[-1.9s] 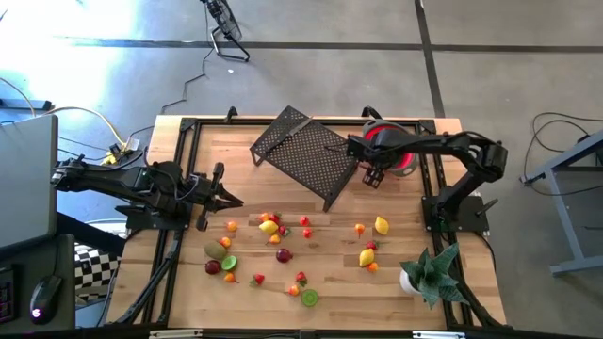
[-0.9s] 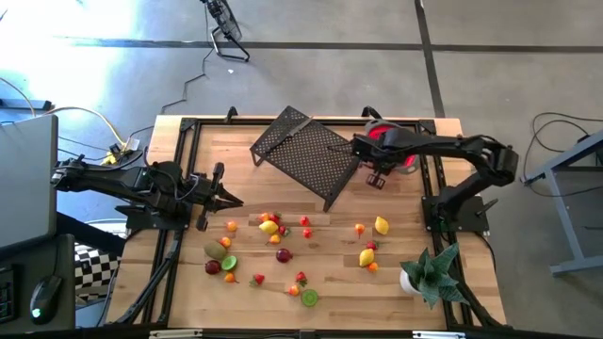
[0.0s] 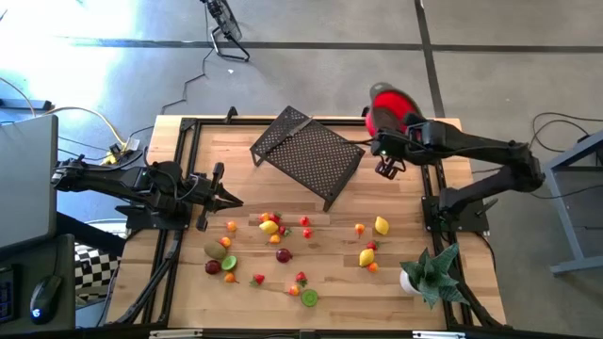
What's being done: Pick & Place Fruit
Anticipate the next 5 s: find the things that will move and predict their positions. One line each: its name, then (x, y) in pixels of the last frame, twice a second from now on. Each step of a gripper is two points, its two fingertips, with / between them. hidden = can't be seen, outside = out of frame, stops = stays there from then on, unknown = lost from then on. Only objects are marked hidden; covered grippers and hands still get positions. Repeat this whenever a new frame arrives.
red and gray colander: (394, 114) (358, 115) (328, 138) (322, 148) stops
robot's right gripper: (389, 143)/(389, 142) (360, 143)/(360, 142) (344, 166)/(344, 165) (336, 175)/(336, 174) (333, 173)/(333, 172) (334, 169)/(334, 168) (334, 175)/(332, 167) (337, 178)/(336, 168) (355, 189)/(355, 188) (371, 196)/(371, 196) (387, 200)/(387, 200)

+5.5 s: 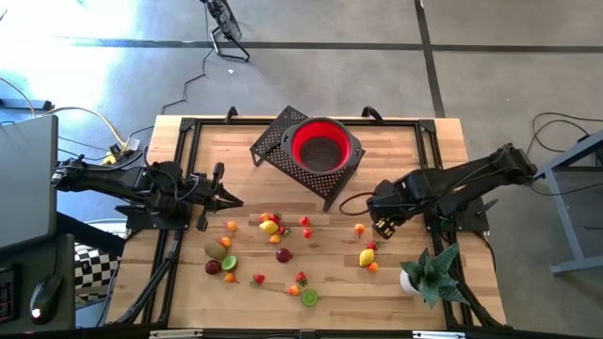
yellow lemon: (382, 226) (382, 226) (382, 226) (382, 226) (382, 226) (382, 226) (383, 226) (383, 226) (383, 226) hidden (362, 198)
robot's right gripper: (394, 215)/(394, 215) (388, 210)/(395, 205) (381, 211)/(398, 202) (379, 224)/(395, 216) (376, 227)/(391, 221) (374, 229)/(389, 223) (374, 230)/(388, 224) (376, 229)/(386, 225) (376, 229)/(386, 225) (371, 222)/(381, 218) (358, 204)/(364, 200)

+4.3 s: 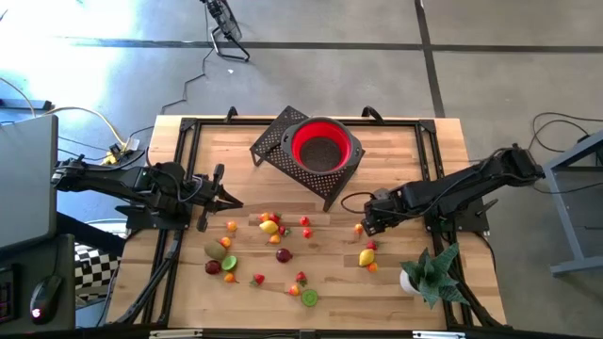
yellow lemon: hidden (366, 202) (357, 186) (349, 169) (332, 150) (319, 131) (316, 135) (318, 143) (317, 148) (312, 155) (310, 158)
robot's right gripper: (375, 226)/(384, 222) (364, 212)/(372, 209) (353, 194)/(357, 189) (349, 175)/(353, 168) (328, 157)/(333, 149) (316, 137)/(323, 129) (314, 145)/(321, 137) (319, 150)/(325, 142) (319, 156)/(325, 144) (320, 152)/(326, 140) (332, 151)/(334, 146)

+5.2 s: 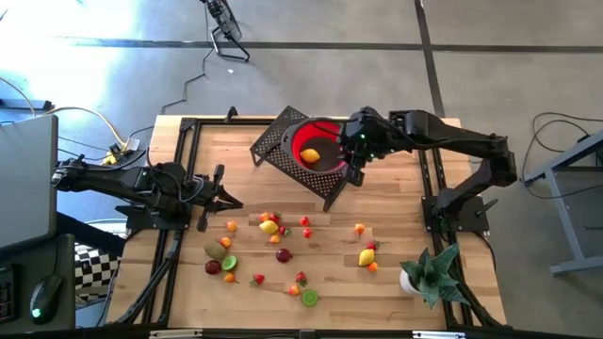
robot's right gripper: (339, 159)/(340, 155) (354, 171)/(355, 169) (360, 182)/(360, 181) (367, 204)/(367, 203) (374, 214)/(375, 213) (368, 218)/(369, 217) (366, 224)/(369, 220) (360, 224)/(372, 212) (358, 223)/(373, 214) (356, 231)/(370, 221) (354, 233)/(367, 223)

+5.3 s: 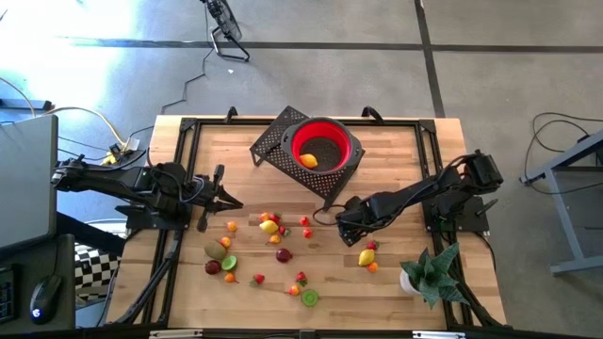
orange cherry: hidden hidden hidden hidden hidden hidden hidden (345, 202) (337, 186) (334, 156) (321, 142)
robot's right gripper: (353, 233)/(367, 223) (353, 231)/(366, 220) (352, 233)/(365, 222) (355, 233)/(363, 226) (357, 233)/(363, 228) (356, 231)/(361, 227) (347, 220)/(352, 216) (341, 207)/(344, 204) (332, 190)/(334, 186) (329, 160)/(330, 156) (314, 146)/(318, 141)

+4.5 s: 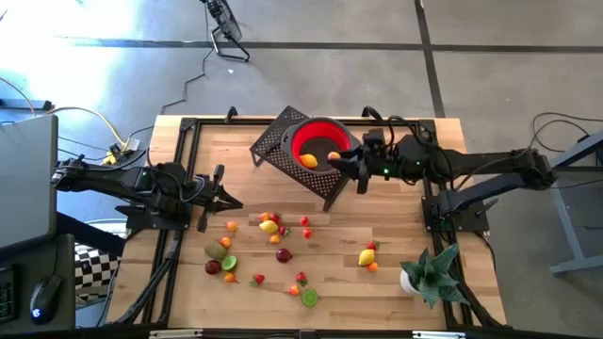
orange cherry: (334, 156) (321, 142) (319, 143) (323, 146) hidden (321, 161) stops
robot's right gripper: (329, 160)/(330, 156) (314, 146)/(318, 141) (317, 148)/(322, 143) (321, 151)/(326, 146) (320, 153)/(326, 146) (320, 152)/(326, 144) (331, 159)/(332, 157) (331, 186)/(332, 186) (340, 204)/(341, 204) (346, 214)/(346, 214) (366, 229)/(366, 228)

